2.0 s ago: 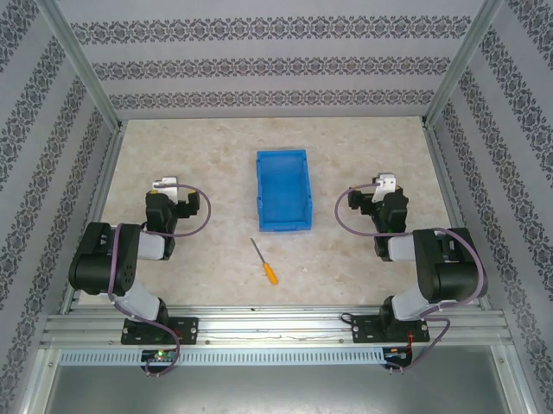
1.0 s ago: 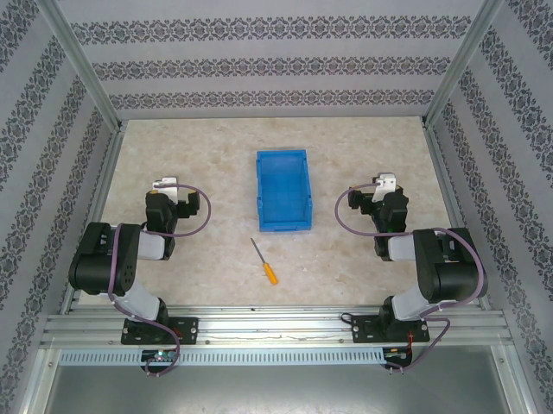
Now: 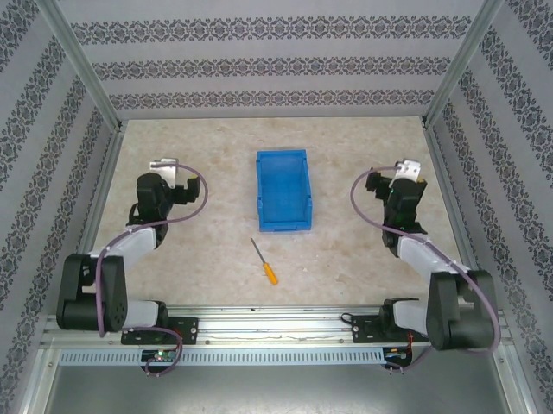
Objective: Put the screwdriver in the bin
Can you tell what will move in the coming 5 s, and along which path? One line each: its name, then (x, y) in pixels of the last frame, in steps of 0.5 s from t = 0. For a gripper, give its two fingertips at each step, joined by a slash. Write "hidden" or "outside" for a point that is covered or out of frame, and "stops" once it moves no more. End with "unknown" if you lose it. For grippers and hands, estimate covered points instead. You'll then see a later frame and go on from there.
left gripper: (152, 179)/(192, 178) (140, 185)/(182, 185) (133, 201)/(177, 205) (132, 205)/(175, 210) (133, 204)/(176, 209) (136, 201)/(179, 206) stops
right gripper: (376, 172)/(421, 180) (344, 187)/(386, 189) (281, 262)/(301, 233) (261, 278)/(279, 257) (262, 275)/(278, 262) (265, 273)/(274, 268) (268, 272)/(274, 268) (275, 265)/(282, 261) (280, 239)/(287, 236) (283, 203)/(289, 201) (277, 201)/(284, 200)

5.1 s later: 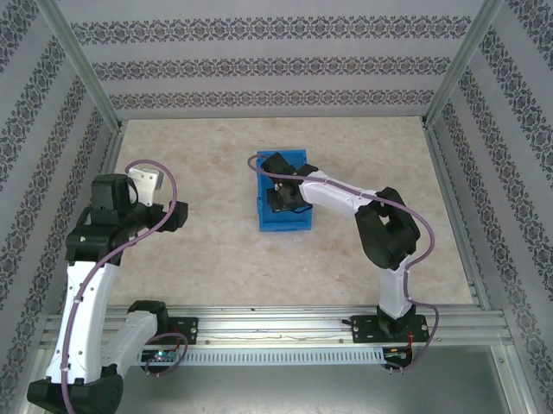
left gripper: (138, 198)/(182, 204) (138, 198)/(182, 204) (139, 198)/(183, 204) (142, 200)/(185, 205) (145, 202)/(187, 207) (144, 205)/(184, 206) (150, 207)/(188, 207) (150, 207)/(188, 204) (148, 205)/(186, 201) (147, 199)/(187, 194) (150, 190)/(189, 187)
right gripper: (276, 201)/(283, 199) (276, 202)/(285, 200) (273, 199)/(290, 195) (299, 201)/(332, 198) (324, 204)/(372, 202) (339, 212)/(387, 212) (356, 201)/(403, 207) (364, 197)/(409, 204) (369, 196)/(413, 202) (363, 192)/(404, 194) (360, 187)/(401, 188)

